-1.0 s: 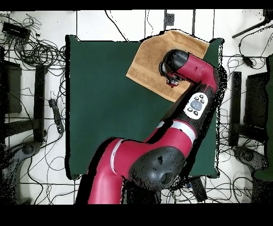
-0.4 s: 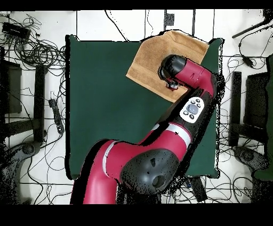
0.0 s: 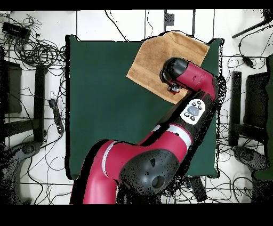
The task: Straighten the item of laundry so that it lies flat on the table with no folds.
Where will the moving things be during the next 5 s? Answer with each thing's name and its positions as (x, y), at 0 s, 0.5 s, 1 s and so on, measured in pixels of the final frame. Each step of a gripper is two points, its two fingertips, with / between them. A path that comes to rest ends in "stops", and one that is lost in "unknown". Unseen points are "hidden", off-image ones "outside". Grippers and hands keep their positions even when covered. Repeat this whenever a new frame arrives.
tan towel: (168, 65) (168, 67) (168, 68) (168, 68) (168, 68) (169, 70) (170, 75) (171, 79) (172, 85) (173, 90) (174, 93)
gripper: (180, 85)/(178, 92) (180, 94)/(178, 101) (181, 98)/(179, 105) (181, 98)/(179, 105) (181, 98)/(179, 105) (181, 100)/(179, 107) (182, 105)/(180, 112) (184, 109)/(182, 116) (186, 115)/(184, 121) (187, 120)/(185, 127) (188, 123)/(186, 129)

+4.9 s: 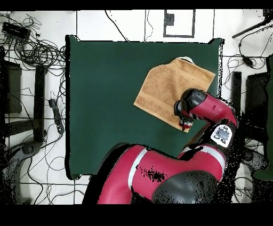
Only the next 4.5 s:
tan towel: (174, 93) (175, 96) (175, 98) (175, 99) (177, 105) stops
gripper: (188, 122)/(186, 129) (189, 126)/(187, 132) (189, 127)/(187, 134) (190, 128)/(188, 135) (191, 135)/(189, 142) stops

